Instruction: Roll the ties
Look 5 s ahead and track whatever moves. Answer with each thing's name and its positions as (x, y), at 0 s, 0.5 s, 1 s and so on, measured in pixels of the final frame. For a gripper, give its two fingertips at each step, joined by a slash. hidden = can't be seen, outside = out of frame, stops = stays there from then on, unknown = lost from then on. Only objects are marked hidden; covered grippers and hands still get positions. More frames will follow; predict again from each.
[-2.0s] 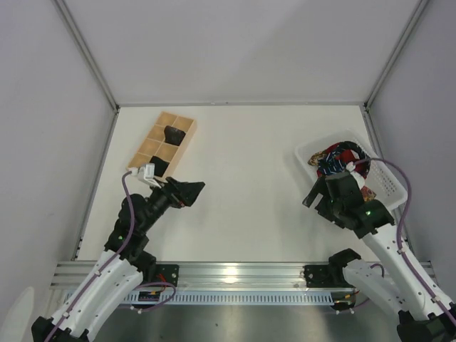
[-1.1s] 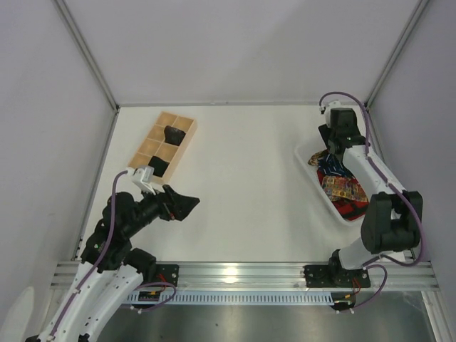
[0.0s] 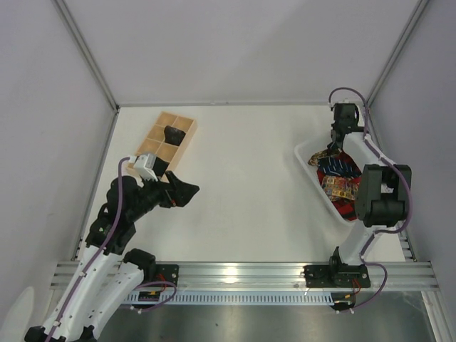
navy striped tie: (338, 163) (286, 123) (234, 197) (252, 203) (258, 200) (261, 198) (260, 202) (255, 207) (246, 207) (238, 206) (244, 192)
robot's left gripper: (180, 186)/(198, 186) (172, 184)/(191, 185) (139, 180)/(160, 180) (187, 192)/(192, 192) (232, 211)/(232, 211) (251, 223)/(251, 223) (245, 234)/(245, 234) (239, 238)/(239, 238) (234, 240)/(234, 240) (218, 240)/(218, 240) (208, 238)/(208, 238)
robot's right gripper: (356, 141)/(356, 141) (291, 91)/(291, 91) (244, 157)/(244, 157) (247, 172)/(247, 173) (268, 162)/(277, 168) (273, 156)/(282, 158) (251, 167)/(263, 161) (260, 167)/(272, 157) (266, 162)/(271, 158) (261, 143)/(263, 143) (268, 145)/(281, 150)

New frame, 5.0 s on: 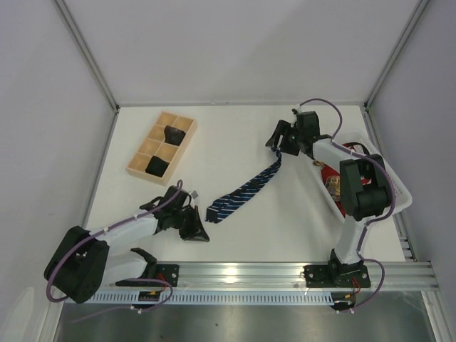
navy striped tie: (244, 192) (244, 193) (241, 194) (239, 194) (226, 200) (201, 211) (185, 223) (184, 224) (184, 224) (186, 223) (194, 220)
robot's left gripper: (208, 238)/(208, 238) (225, 213)/(225, 213) (220, 221)/(220, 221) (196, 224)/(196, 224) (205, 194)/(205, 194) (198, 194)/(198, 194) (192, 207)/(192, 207) (189, 223)/(189, 223) (189, 228)/(189, 228) (191, 227)/(191, 227) (192, 225)/(192, 225)
robot's right gripper: (268, 145)/(280, 149) (270, 143)/(276, 143) (268, 156)/(268, 156) (258, 160)/(270, 159) (269, 172)/(275, 172) (231, 191)/(237, 192) (215, 181)/(229, 179) (213, 190)/(227, 183) (220, 192)/(225, 189) (242, 191)/(246, 190) (256, 199)/(270, 199)

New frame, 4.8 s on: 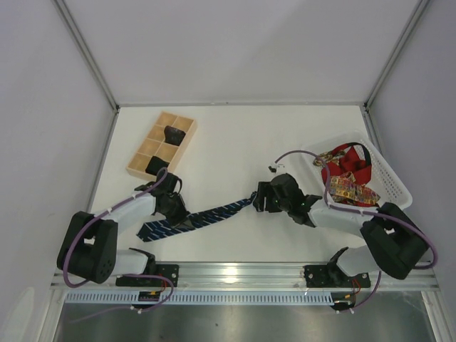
navy striped tie: (194, 220) (194, 220) (194, 220) (194, 220) (197, 218) (218, 216) (224, 215) (224, 214) (224, 211) stops
robot's left gripper: (192, 226)/(192, 226) (196, 217)/(196, 217) (197, 220)/(197, 220) (192, 209)/(192, 209) (189, 207)/(189, 207) (190, 214)/(193, 212) (188, 216)/(194, 214) (190, 215)/(190, 215) (187, 203)/(187, 203) stops
robot's right gripper: (254, 203)/(268, 202) (240, 181)/(248, 181) (251, 205)/(258, 205) (251, 202)/(258, 201) (246, 201)/(252, 201) (271, 208)/(278, 209) stops

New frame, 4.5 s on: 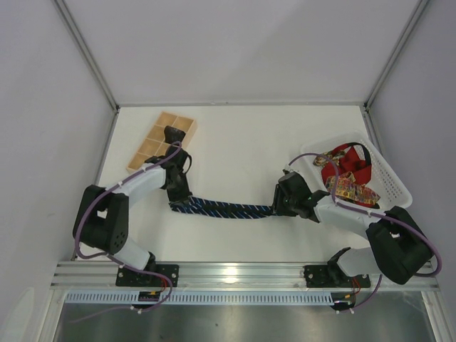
robot's left gripper: (187, 205)/(187, 205) (188, 204)/(188, 204) (184, 204)/(184, 204) (187, 196)/(192, 195) (249, 205)/(249, 205) (264, 210)/(264, 210) (263, 211)/(263, 211) (263, 212)/(263, 212) (263, 212)/(263, 212) (260, 206)/(265, 205) (268, 210)/(268, 210)
robot's right gripper: (272, 209)/(279, 210) (272, 209)/(279, 210) (270, 208)/(278, 209) (266, 198)/(281, 200) (284, 206)/(301, 213) (286, 208)/(299, 215) (285, 208)/(296, 213) (286, 207)/(290, 208) (281, 199)/(284, 199) (285, 203)/(288, 203) (286, 202)/(290, 203)

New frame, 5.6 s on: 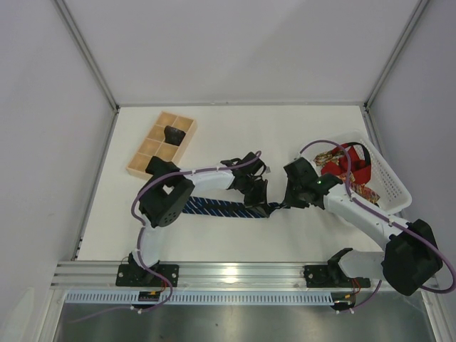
navy striped tie: (223, 208) (222, 209) (219, 208) (215, 208) (208, 208) (202, 208) (205, 209) (210, 209) (216, 211) (211, 210) (216, 210)
robot's left gripper: (268, 215)/(268, 215) (264, 211)/(264, 211) (260, 212)/(260, 212) (241, 202)/(241, 202) (228, 210)/(228, 210) (229, 212)/(229, 212) (226, 207)/(229, 207) (218, 208)/(220, 207) (221, 211)/(224, 210) stops
robot's right gripper: (285, 203)/(289, 203) (283, 204)/(287, 205) (279, 200)/(282, 200) (276, 200)/(279, 200) (265, 201)/(268, 200) (250, 200)/(253, 199) (259, 202)/(263, 201) (266, 203)/(269, 202) (273, 206)/(277, 204) (256, 205)/(259, 203) (270, 202)/(273, 201)

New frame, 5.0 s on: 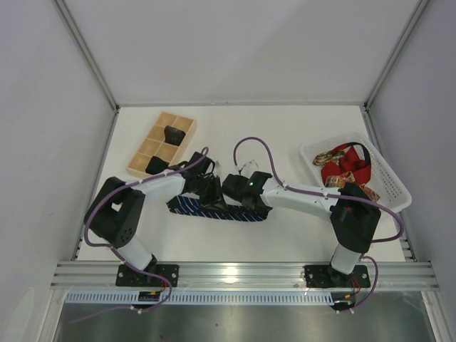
robot's left gripper: (226, 209)/(227, 209) (249, 211)/(249, 211) (250, 214)/(250, 214) (250, 214)/(250, 214) (250, 214)/(250, 214) (250, 214)/(250, 214) (250, 214)/(250, 214) (250, 214)/(250, 213) (247, 214)/(249, 213) (242, 211)/(246, 210) (232, 199)/(237, 198)
robot's right gripper: (270, 202)/(274, 200) (271, 200)/(275, 198) (270, 200)/(273, 199) (258, 202)/(261, 200) (241, 215)/(256, 208) (238, 203)/(250, 204) (247, 195)/(256, 198) (263, 208)/(263, 208) (261, 211)/(261, 211) stops

